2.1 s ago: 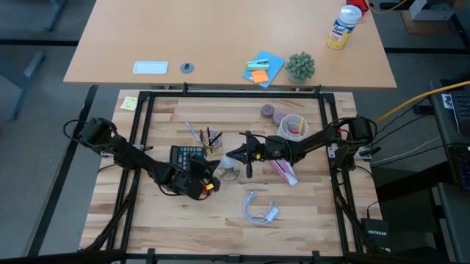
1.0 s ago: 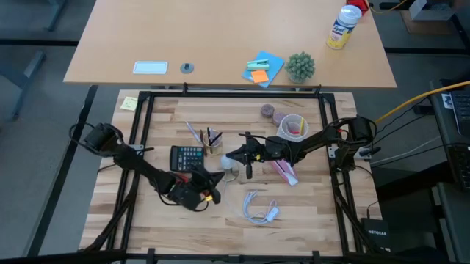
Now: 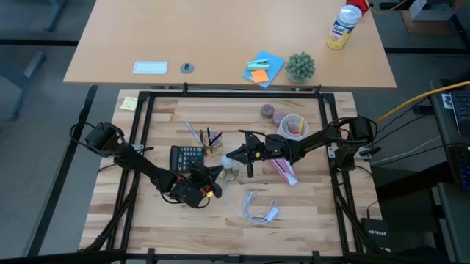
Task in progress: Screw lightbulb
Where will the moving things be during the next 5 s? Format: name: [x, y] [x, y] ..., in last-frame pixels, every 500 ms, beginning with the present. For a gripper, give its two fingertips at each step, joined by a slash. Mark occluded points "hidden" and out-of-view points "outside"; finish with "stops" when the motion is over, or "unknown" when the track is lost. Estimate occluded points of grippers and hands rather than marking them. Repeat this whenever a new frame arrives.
robot's left gripper: [223, 163]/[223, 163] [219, 157]/[219, 157] [217, 157]/[218, 157] [214, 162]/[214, 162] [220, 169]/[220, 169] [221, 163]/[221, 163] [218, 162]/[218, 162] [215, 160]/[215, 160] [215, 160]/[215, 160] [212, 160]/[212, 160] [213, 171]/[213, 171]
robot's right gripper: [227, 161]/[227, 161] [228, 167]/[228, 167] [228, 165]/[228, 165] [227, 165]/[227, 165] [228, 151]/[228, 151] [228, 154]/[228, 154] [228, 160]/[228, 160] [229, 167]/[229, 167] [230, 174]/[230, 174] [230, 173]/[230, 173] [232, 163]/[232, 163]

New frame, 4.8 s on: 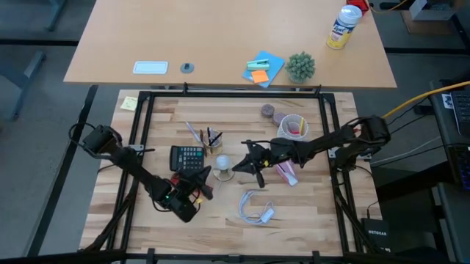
robot's left gripper: [211, 166]/[211, 166] [218, 181]/[218, 181] [219, 183]/[219, 183] [220, 180]/[220, 181] [221, 177]/[221, 177] [221, 177]/[221, 177] [222, 179]/[222, 180] [223, 182]/[224, 182] [225, 179]/[225, 179] [225, 175]/[225, 175] [225, 175]/[226, 176]
robot's right gripper: [233, 170]/[233, 170] [233, 161]/[233, 160] [233, 161]/[233, 161] [233, 161]/[233, 161] [233, 161]/[233, 161] [233, 159]/[233, 159] [233, 156]/[233, 156] stops

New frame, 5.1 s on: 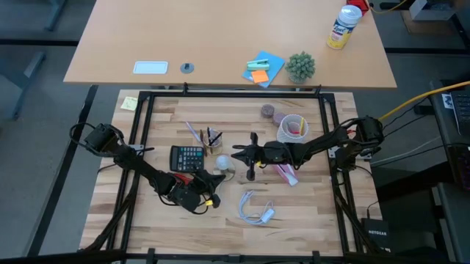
robot's left gripper: [225, 176]/[226, 176] [225, 176]/[225, 176] [225, 176]/[225, 176] [225, 176]/[225, 176] [225, 175]/[226, 176] [225, 175]/[226, 176] [226, 175]/[226, 175] [223, 180]/[223, 180] [222, 171]/[222, 171] [220, 167]/[220, 167] [218, 179]/[218, 179]

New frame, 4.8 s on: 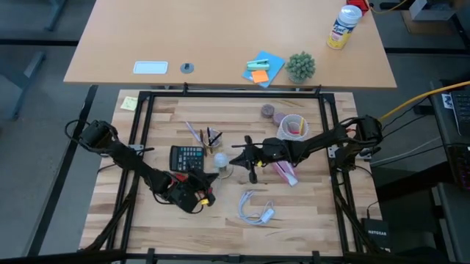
robot's left gripper: [219, 174]/[219, 174] [219, 175]/[219, 175] [218, 167]/[218, 167] [214, 166]/[214, 166] [213, 171]/[213, 171] [218, 174]/[218, 174] [215, 169]/[215, 169] [212, 167]/[212, 167] [212, 178]/[212, 178] [211, 180]/[211, 180] [214, 172]/[214, 172]
robot's right gripper: [229, 163]/[229, 163] [226, 148]/[226, 148] [226, 156]/[226, 156] [227, 171]/[227, 170] [228, 160]/[228, 160] [226, 155]/[226, 155] [226, 163]/[226, 163] [227, 179]/[227, 179] [229, 164]/[229, 163] [230, 153]/[230, 153] [227, 155]/[227, 155]

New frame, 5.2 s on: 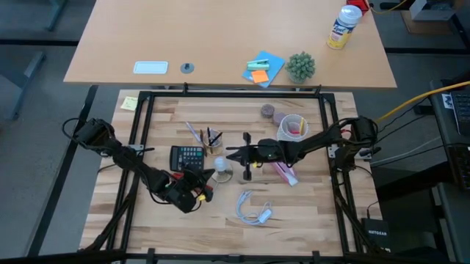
white cord with switch: [252, 210] [252, 210] [252, 210] [252, 210] [251, 210] [251, 210] [251, 211] [251, 211] [247, 211] [241, 212] [239, 213]
robot's left gripper: [215, 170]/[215, 170] [214, 163]/[214, 163] [211, 156]/[211, 156] [216, 175]/[216, 175] [216, 170]/[216, 170] [214, 161]/[214, 161] [212, 166]/[212, 166] [218, 174]/[218, 174] [217, 166]/[217, 166] [215, 163]/[215, 163] [211, 159]/[211, 159]
robot's right gripper: [227, 158]/[227, 158] [227, 166]/[227, 165] [227, 176]/[227, 175] [227, 158]/[227, 158] [227, 165]/[227, 165] [227, 175]/[227, 175] [228, 157]/[228, 157] [227, 163]/[227, 163] [227, 165]/[227, 165] [228, 173]/[228, 173] [226, 171]/[226, 171]

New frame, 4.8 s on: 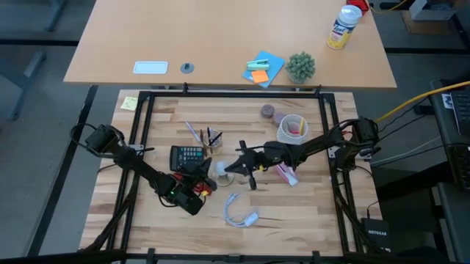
robot's left gripper: [212, 158]/[212, 158] [210, 160]/[210, 160] [211, 157]/[211, 157] [215, 155]/[215, 155] [217, 160]/[217, 160] [217, 171]/[217, 171] [214, 168]/[214, 168] [219, 161]/[219, 161] [219, 166]/[219, 166] [220, 176]/[220, 176] [220, 164]/[220, 164]
robot's right gripper: [225, 170]/[225, 170] [228, 181]/[228, 181] [227, 178]/[227, 177] [228, 172]/[228, 172] [228, 167]/[228, 167] [229, 158]/[229, 158] [230, 153]/[230, 153] [233, 174]/[233, 173] [231, 164]/[231, 164] [231, 155]/[231, 155] [231, 177]/[231, 177]

